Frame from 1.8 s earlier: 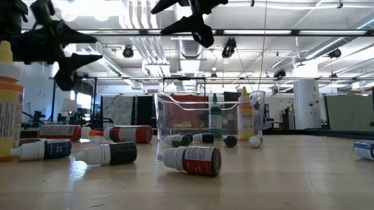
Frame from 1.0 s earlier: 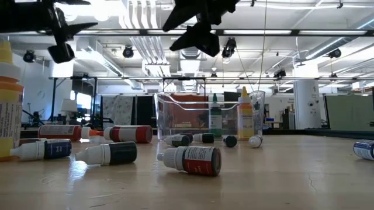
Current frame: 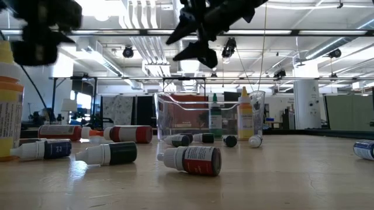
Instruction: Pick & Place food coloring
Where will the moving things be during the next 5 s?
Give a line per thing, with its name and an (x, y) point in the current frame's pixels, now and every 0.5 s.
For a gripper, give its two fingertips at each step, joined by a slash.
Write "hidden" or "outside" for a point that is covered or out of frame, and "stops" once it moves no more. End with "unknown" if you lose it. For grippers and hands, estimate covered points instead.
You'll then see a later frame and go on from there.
large yellow food coloring bottle: (7, 105) (7, 105) (7, 105) (9, 105) (10, 105) (14, 102) (19, 97) (90, 68) (157, 69) (167, 88) (178, 106)
robot's left gripper: (71, 31)/(74, 9) outside (13, 72)/outside (3, 76)/outside (13, 79)/outside (26, 81)/outside (26, 79)/(14, 76) (106, 36)/(107, 33) (158, 62)/(159, 60) (181, 92)/(183, 92) (181, 108)/(184, 108)
robot's right gripper: (166, 43)/(172, 58) (173, 63)/(180, 74) (174, 65)/(181, 75) (173, 64)/(180, 74) (173, 64)/(181, 74) (177, 71)/(184, 81) (177, 68)/(184, 77) (188, 31)/(195, 40) (197, 12)/(204, 22) (200, 24)/(207, 34) (200, 25)/(207, 35)

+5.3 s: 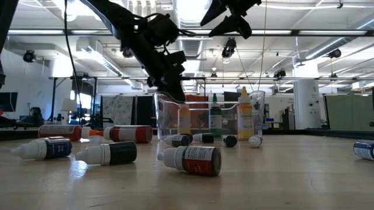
large orange food coloring bottle: (68, 133) (68, 133) (68, 133) (68, 133) (67, 133) (71, 132) (86, 133) (100, 133) (100, 133) (98, 133) (106, 120)
robot's left gripper: (180, 101)/(184, 102) (136, 87)/(134, 87) (94, 116)/(91, 117) (92, 128)/(89, 130) (86, 141)/(84, 144) (102, 116)/(104, 116) (124, 68)/(127, 66) (105, 103)/(107, 102) (109, 121)/(113, 118) (115, 139)/(119, 139) (119, 130)/(121, 130)
robot's right gripper: (201, 26)/(208, 36) (203, 32)/(211, 41) (199, 47)/(207, 54) (199, 50)/(207, 56) stops

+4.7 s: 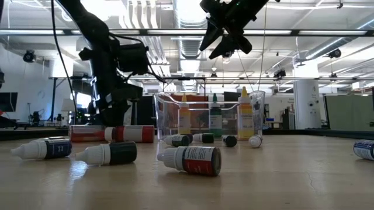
large orange food coloring bottle: (97, 133) (112, 112) (122, 100) (113, 116) (112, 115) (112, 115) (112, 115) (112, 115) (113, 115) stops
robot's left gripper: (115, 140)/(118, 140) (132, 107)/(135, 107) (132, 90)/(137, 88) (132, 91)/(132, 91) (142, 77)/(144, 75) (112, 76)/(112, 76) (99, 94)/(98, 95) (106, 103)/(105, 105) (110, 104)/(110, 105) (115, 105)/(115, 107) (109, 107)/(110, 110)
robot's right gripper: (201, 51)/(209, 58) (201, 52)/(210, 58) (202, 53)/(211, 58) (204, 54)/(213, 59) (205, 56)/(214, 60) (205, 57)/(214, 61) (208, 65)/(217, 69) stops

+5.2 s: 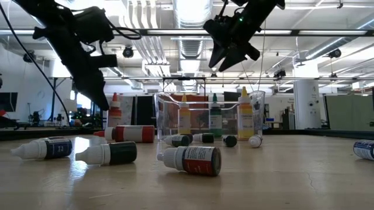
large orange food coloring bottle: (115, 116) (115, 116) (115, 116) (115, 116) (115, 116) (116, 116) (116, 116) (120, 110) (138, 91) (168, 73) (177, 98)
robot's left gripper: (107, 106)/(108, 108) (98, 98)/(101, 98) (104, 102)/(105, 104) (112, 100)/(114, 102) (115, 105)/(117, 106) (115, 103)/(118, 106) (116, 103)/(118, 105) (118, 102)/(119, 103) (140, 55)/(143, 54) (173, 53)/(174, 52) (179, 83)/(181, 84)
robot's right gripper: (210, 68)/(219, 71) (210, 68)/(219, 71) (208, 66)/(217, 70) (207, 66)/(216, 69) (207, 66)/(216, 69) (208, 67)/(217, 71) (208, 68)/(217, 72) (208, 68)/(217, 72) (206, 64)/(215, 68) (209, 43)/(218, 48) (216, 50)/(225, 55)

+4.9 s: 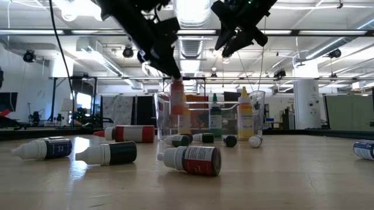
large orange food coloring bottle: (177, 94) (176, 112) (173, 117) (169, 118) stops
robot's left gripper: (178, 79)/(180, 79) (176, 98)/(179, 99) (172, 100)/(175, 101) (165, 102)/(169, 104) (156, 72)/(160, 73) (106, 81)/(102, 76) (105, 114)/(103, 114) (113, 105)/(115, 105) (108, 110)/(110, 109) (105, 118)/(108, 118) (112, 128)/(108, 132)
robot's right gripper: (216, 50)/(225, 54) (216, 50)/(225, 55) (216, 51)/(226, 55) (217, 52)/(226, 56) (217, 53)/(226, 58) (219, 58)/(228, 62) stops

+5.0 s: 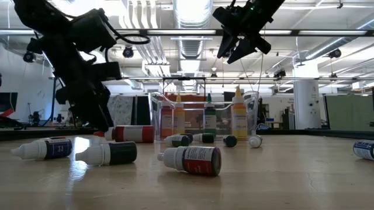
large red food coloring bottle: (127, 134) (127, 134) (126, 129) (107, 120) (62, 114) (17, 108) (1, 111) (2, 113) (7, 114) (13, 114) (13, 114)
robot's left gripper: (112, 128)/(108, 132) (114, 140)/(108, 144) (114, 138)/(112, 140) (110, 106)/(108, 107) (46, 111)/(45, 109) outside outside outside (12, 104)/outside (21, 96)/(9, 94) (37, 75)/(38, 74)
robot's right gripper: (218, 58)/(227, 63) (218, 58)/(227, 63) (218, 58)/(228, 63) (219, 59)/(228, 64) (219, 60)/(228, 65) (223, 69)/(233, 73) (221, 63)/(230, 68) (221, 64)/(230, 68) (222, 66)/(231, 70) stops

